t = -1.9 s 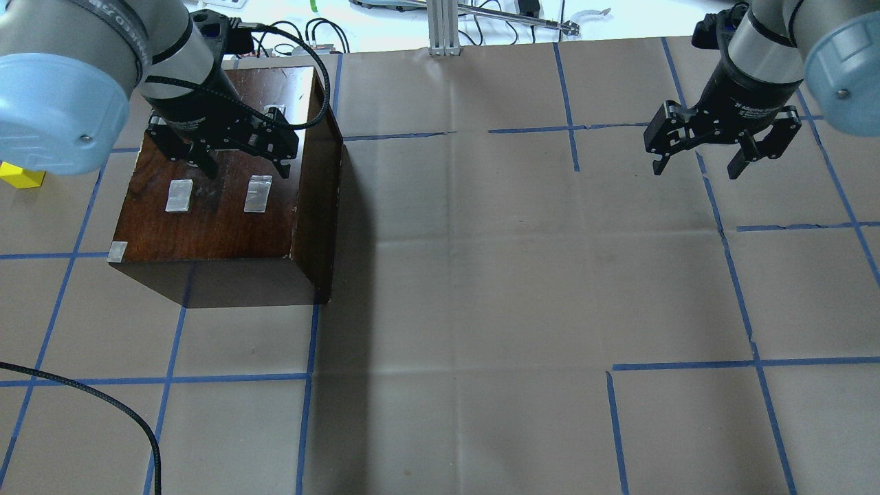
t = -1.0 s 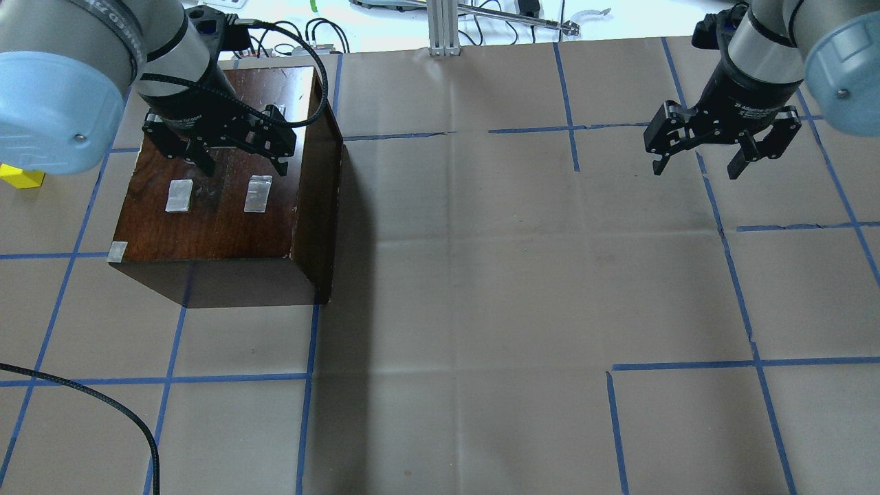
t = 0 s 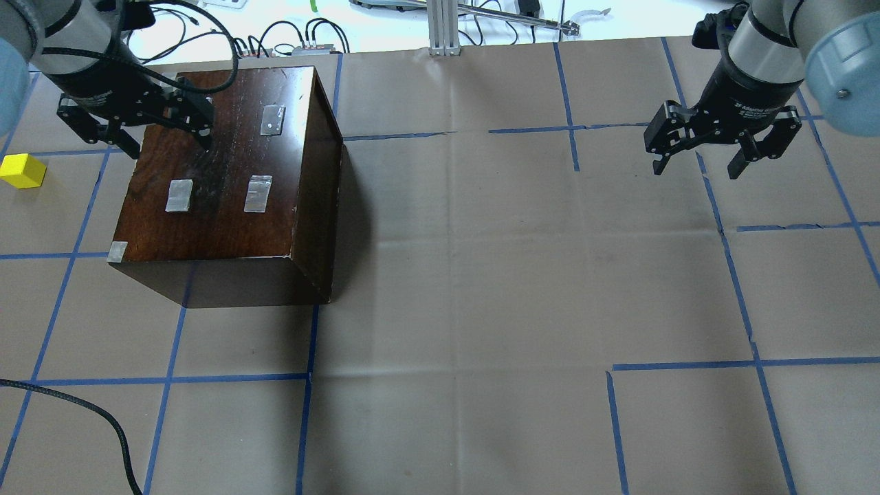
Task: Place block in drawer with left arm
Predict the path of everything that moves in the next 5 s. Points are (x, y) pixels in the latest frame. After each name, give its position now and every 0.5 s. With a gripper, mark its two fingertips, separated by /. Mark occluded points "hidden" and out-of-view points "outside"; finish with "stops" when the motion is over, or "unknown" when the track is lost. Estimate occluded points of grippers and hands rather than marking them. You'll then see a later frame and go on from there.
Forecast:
light wooden drawer: hidden hidden hidden hidden hidden hidden hidden hidden (181, 182) (174, 182) (160, 183)
robot's left gripper: (140, 154)/(205, 145) (77, 155)/(136, 141) (47, 166)/(93, 150) (55, 178)/(97, 163) (76, 190)/(114, 176) (92, 196)/(128, 184) (102, 198)/(137, 187) (111, 197)/(145, 187) (109, 198)/(143, 188) (85, 192)/(122, 183) (74, 190)/(112, 181)

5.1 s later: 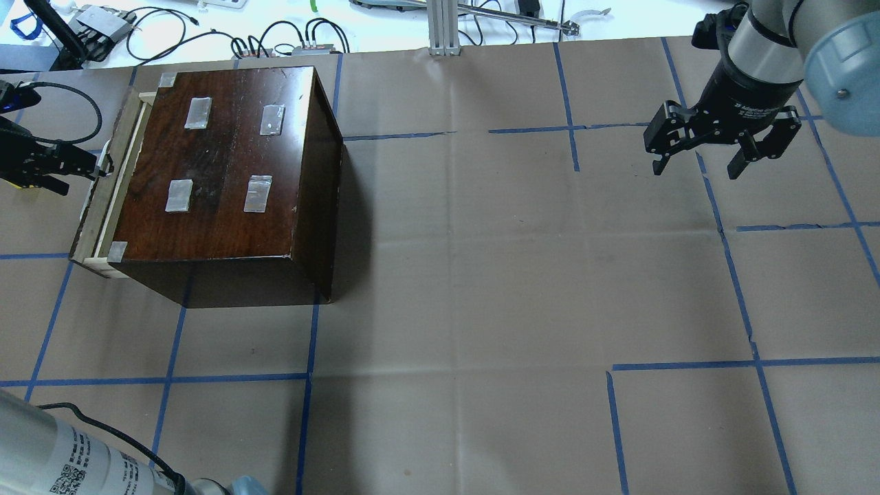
light wooden drawer: (158, 183) (141, 184) (123, 186) stops
robot's left gripper: (70, 190)/(109, 181) (47, 190)/(87, 181) (22, 190)/(63, 182) outside/(40, 169) outside/(18, 151) outside outside/(3, 142) outside/(30, 166) (7, 178)/(43, 175) (4, 171)/(27, 169) outside

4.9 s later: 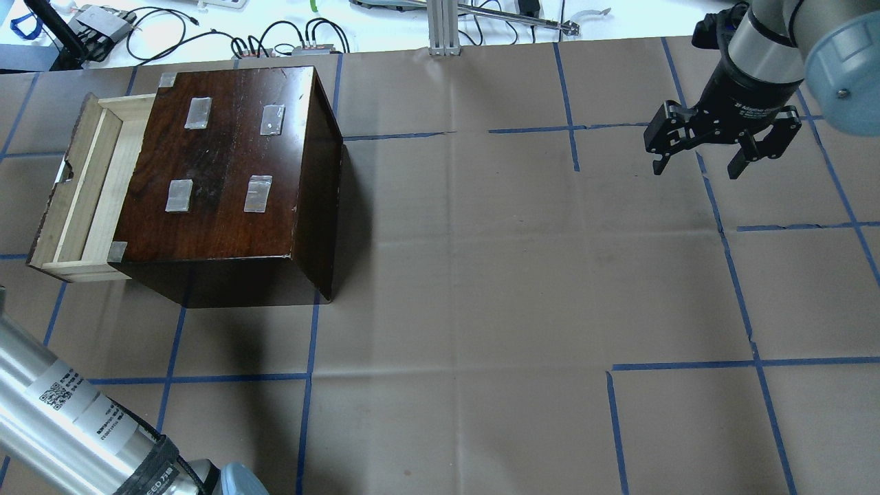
yellow block: hidden hidden (21, 158) (70, 168) (93, 182) (102, 188) (105, 192) (110, 201) stops
robot's left gripper: outside outside (14, 167)/(43, 161) (70, 177)/(101, 171) (94, 191)/(124, 185) (107, 197)/(135, 191) (106, 195)/(136, 189) (78, 181)/(129, 170) (56, 166)/(111, 156) (69, 153)/(129, 139) (151, 148)/(214, 130)

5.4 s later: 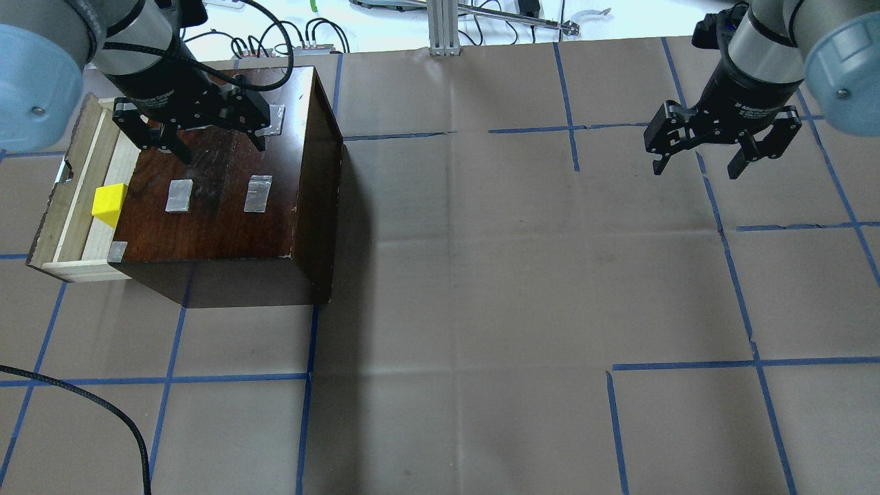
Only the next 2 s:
robot's left gripper: (194, 159)/(260, 146) (205, 183)/(273, 179) (211, 191)/(278, 192) stops

